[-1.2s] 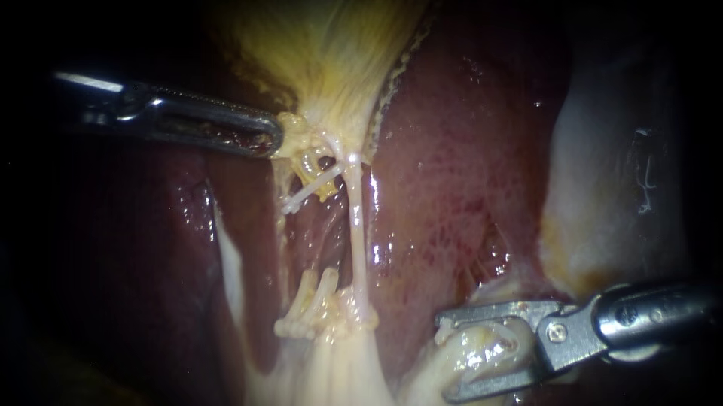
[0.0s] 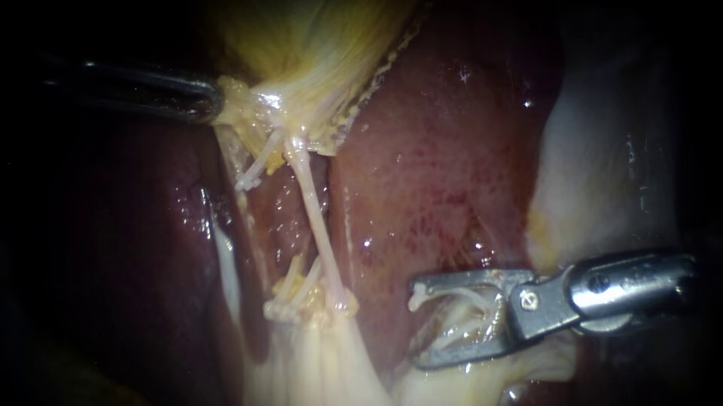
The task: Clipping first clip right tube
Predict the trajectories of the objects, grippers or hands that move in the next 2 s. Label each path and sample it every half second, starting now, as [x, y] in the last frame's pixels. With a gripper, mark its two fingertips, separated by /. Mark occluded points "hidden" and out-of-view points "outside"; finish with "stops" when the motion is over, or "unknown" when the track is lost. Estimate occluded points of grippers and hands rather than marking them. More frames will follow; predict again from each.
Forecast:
white surgical clip: [456, 315] [424, 284] [392, 253] [361, 264] [329, 286]
right gripper: [411, 284]/[416, 363] [386, 254]/[384, 329] [360, 224]/[352, 294] [327, 240]/[321, 308] [296, 268]/[290, 333]

